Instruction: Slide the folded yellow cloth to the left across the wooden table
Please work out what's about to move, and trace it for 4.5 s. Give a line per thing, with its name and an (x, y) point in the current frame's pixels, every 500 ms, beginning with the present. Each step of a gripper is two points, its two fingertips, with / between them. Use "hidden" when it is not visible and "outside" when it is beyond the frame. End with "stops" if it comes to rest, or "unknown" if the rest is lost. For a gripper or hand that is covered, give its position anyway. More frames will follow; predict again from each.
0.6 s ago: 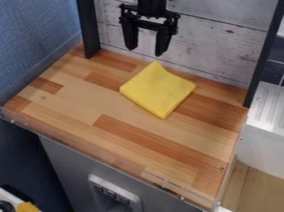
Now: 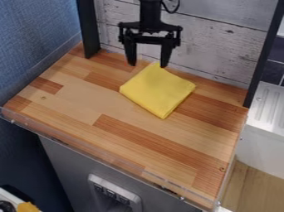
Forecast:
folded yellow cloth: (158, 89) (158, 89) (158, 89) (158, 89) (158, 89) (157, 89) (140, 90) (123, 92) (112, 96) (100, 99)
black robot gripper: (132, 66)/(163, 67) (141, 75)/(163, 76) (150, 85)/(162, 85) (157, 94)/(162, 93) (161, 96)/(165, 95) (157, 98)/(162, 97) (134, 98)/(139, 98) (114, 101)/(119, 101) (102, 105)/(106, 106) (90, 108)/(94, 109)

